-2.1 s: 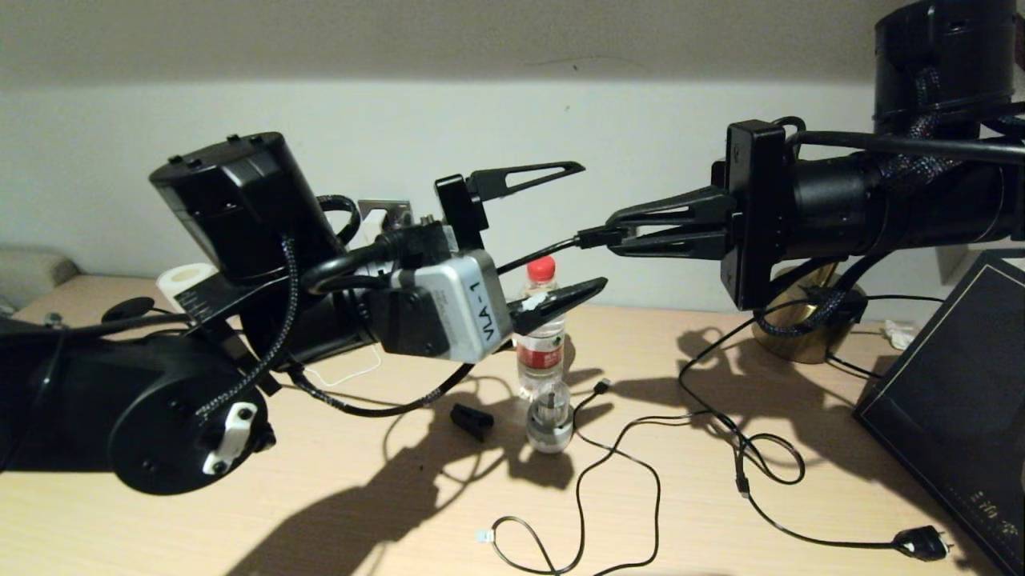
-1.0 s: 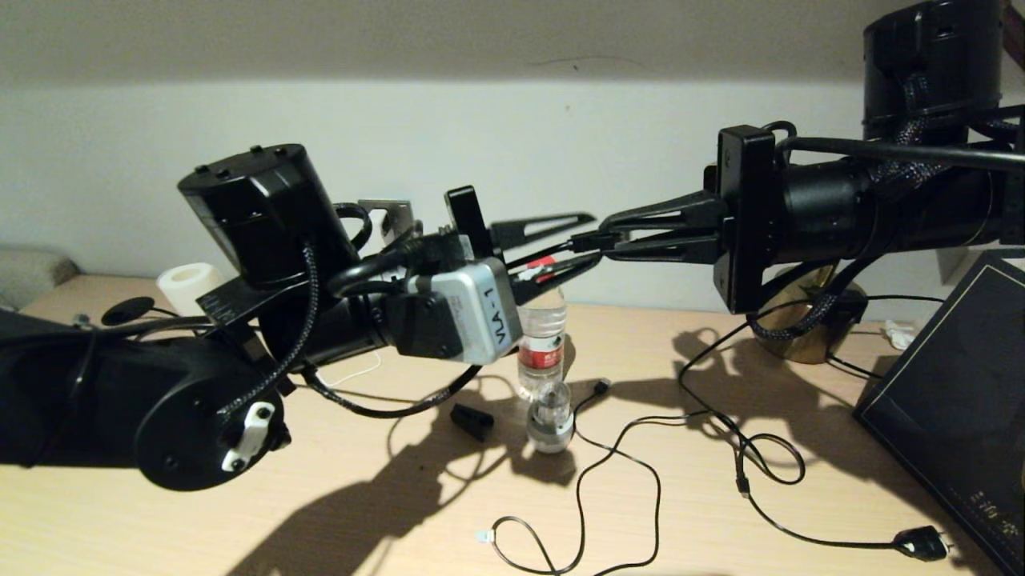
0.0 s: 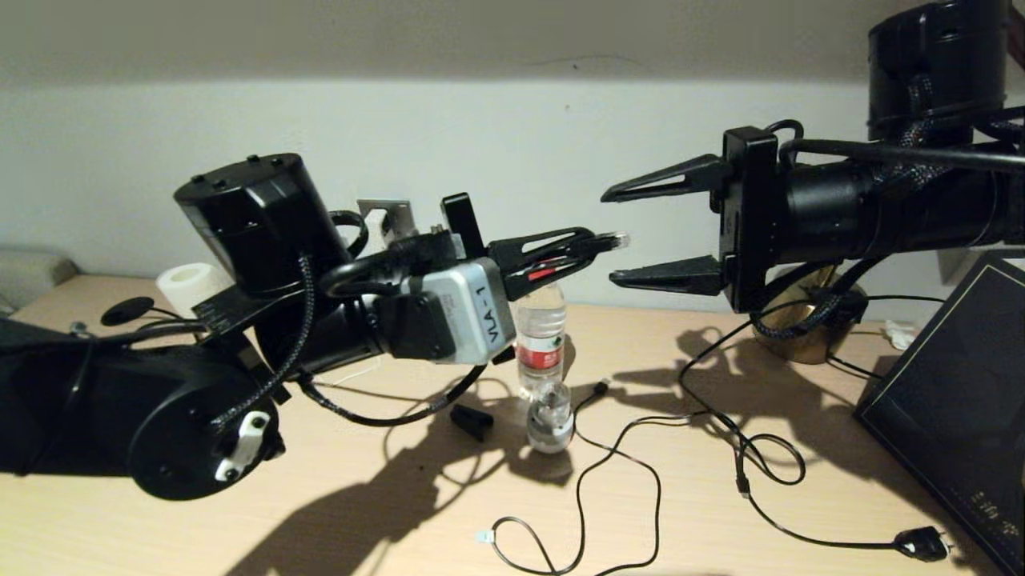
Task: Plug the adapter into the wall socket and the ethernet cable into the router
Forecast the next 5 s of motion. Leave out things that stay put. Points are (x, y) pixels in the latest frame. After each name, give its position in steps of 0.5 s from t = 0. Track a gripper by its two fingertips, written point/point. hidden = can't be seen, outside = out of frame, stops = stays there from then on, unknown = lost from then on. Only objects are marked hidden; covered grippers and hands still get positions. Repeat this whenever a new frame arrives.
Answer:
black ethernet cable: (327, 334) (278, 355) (248, 408) (227, 434) (219, 464) (215, 480) (207, 484) (188, 486) (168, 470) (165, 436) (175, 411)
robot's left gripper: (596, 245)/(597, 253) (505, 264)/(508, 272) (418, 251)/(422, 253) (391, 275)/(395, 275) (382, 368)/(387, 369) (379, 383)/(384, 383) (380, 393)/(385, 393) (354, 423)/(359, 423) (322, 406)/(327, 406) (336, 376)/(340, 376) (349, 365)/(353, 365)
robot's right gripper: (606, 199)/(614, 275) (708, 166)/(714, 230) (928, 294)/(929, 294) outside outside outside outside stops

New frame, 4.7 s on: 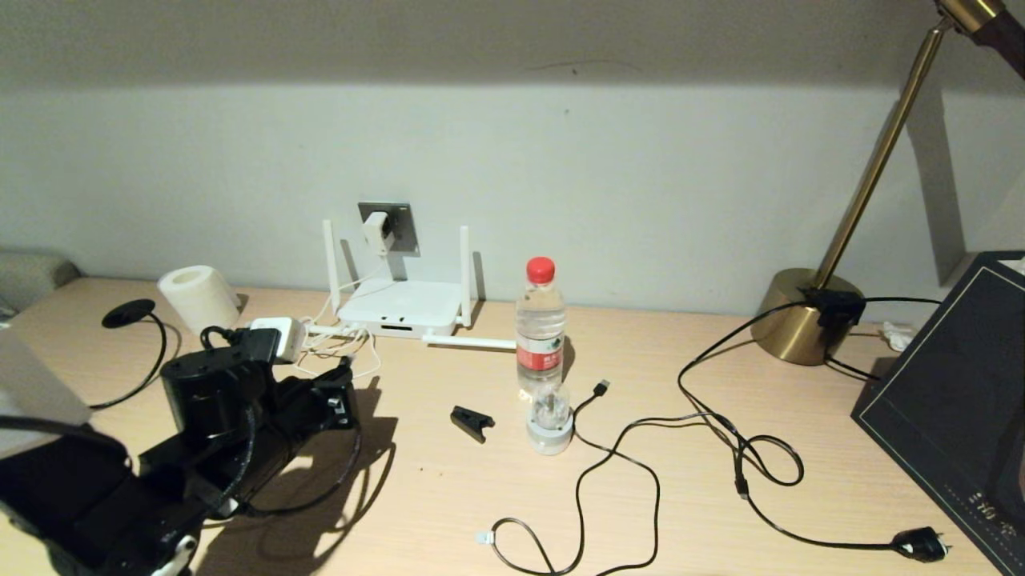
black ethernet cable: (173, 419) (176, 404) (181, 394) (186, 387) (190, 384) stops
robot's left gripper: (345, 370)/(349, 370) (352, 361)/(355, 361) (354, 344)/(358, 345) (364, 335)/(368, 335) (370, 337)/(373, 338) (370, 339)/(373, 340) (371, 338)/(374, 339) stops

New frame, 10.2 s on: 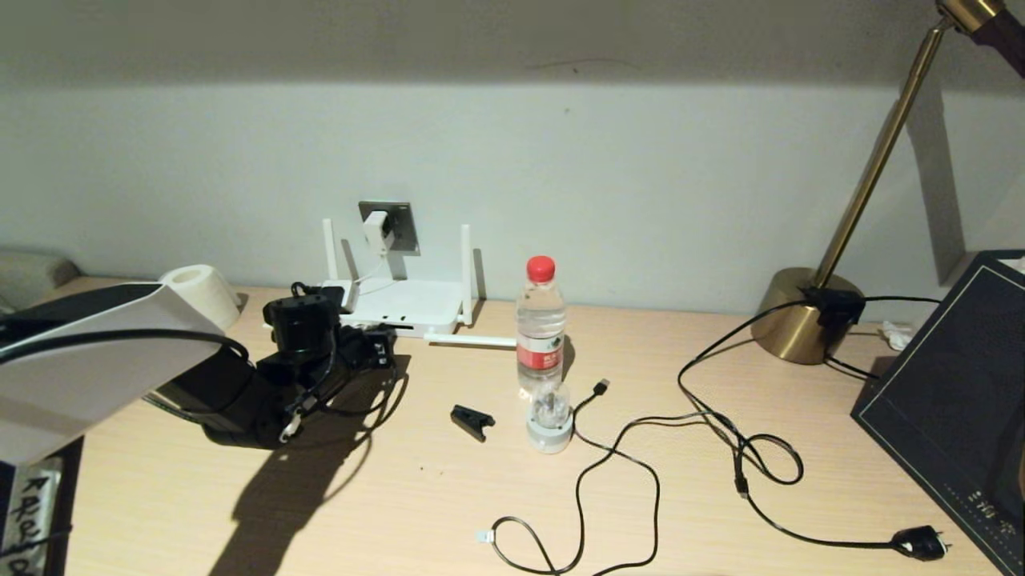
robot's left gripper: (385, 328)/(388, 329) (386, 332)/(389, 332) (387, 335)/(390, 336) (388, 334)/(392, 334) (388, 331)/(392, 331) (387, 330)/(391, 330) (387, 330)/(391, 331) (388, 332)/(392, 332) (388, 333)/(392, 333) (379, 330)/(406, 332) (372, 331)/(418, 334)

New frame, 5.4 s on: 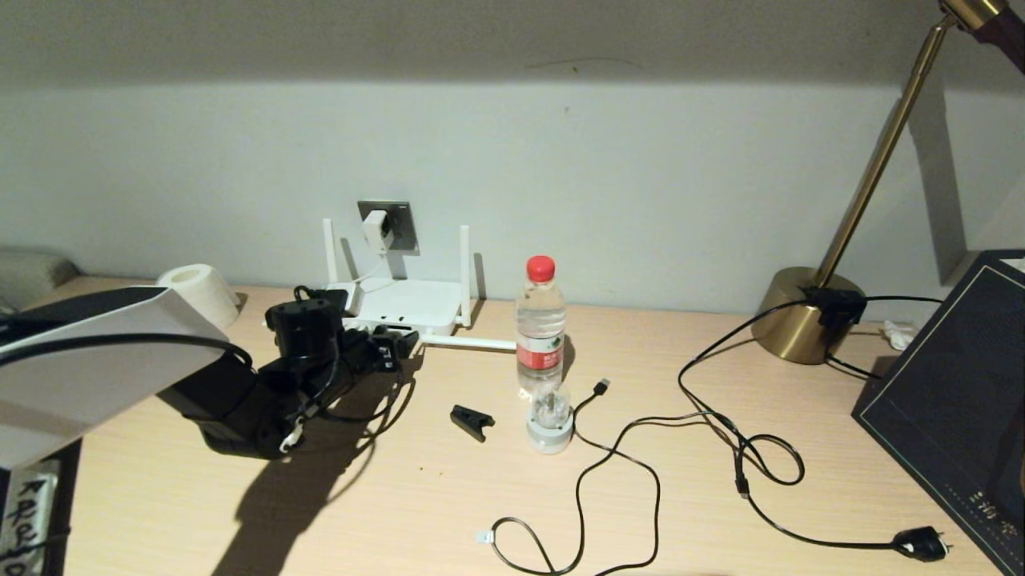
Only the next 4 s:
robot's left gripper: (369, 329)/(420, 333) (363, 319)/(424, 326) (335, 291)/(407, 300) (304, 244)/(388, 253) (188, 163)/(255, 165) (130, 543)/(132, 545) outside outside outside

